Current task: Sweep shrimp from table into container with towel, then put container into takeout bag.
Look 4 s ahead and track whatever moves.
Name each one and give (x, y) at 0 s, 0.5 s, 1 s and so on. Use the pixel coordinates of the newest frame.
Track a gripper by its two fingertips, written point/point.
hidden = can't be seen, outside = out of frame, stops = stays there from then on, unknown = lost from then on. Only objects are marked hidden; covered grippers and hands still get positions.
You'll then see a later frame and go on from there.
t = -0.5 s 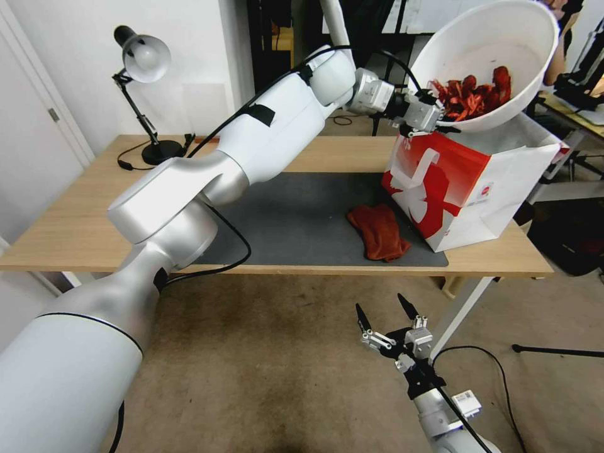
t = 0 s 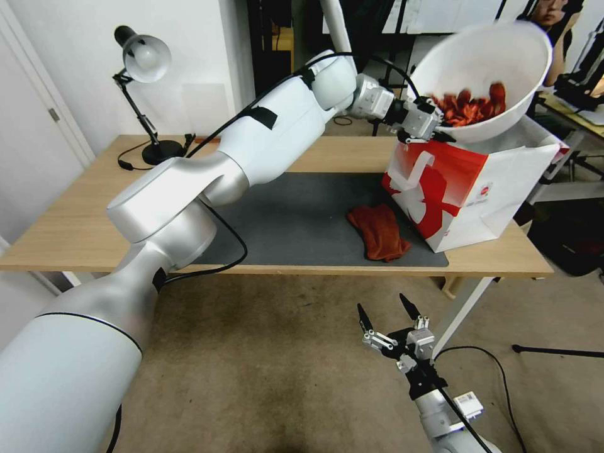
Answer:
white plastic container with shrimp: (481, 82) (468, 114) (455, 145) (448, 164) stops
robot's left gripper: (456, 134)/(453, 140) (467, 115)/(448, 149) (485, 71)/(475, 128) (398, 85)/(437, 108) (324, 148)/(365, 158) (248, 199)/(289, 210) (196, 252)/(240, 257) (192, 285)/(237, 285) (194, 283)/(239, 283)
robot's right gripper: (401, 295)/(360, 306) (401, 294)/(361, 304) (401, 295)/(361, 305) (398, 294)/(358, 305) (400, 295)/(359, 305) (412, 287)/(370, 296) (427, 277)/(382, 281) stops

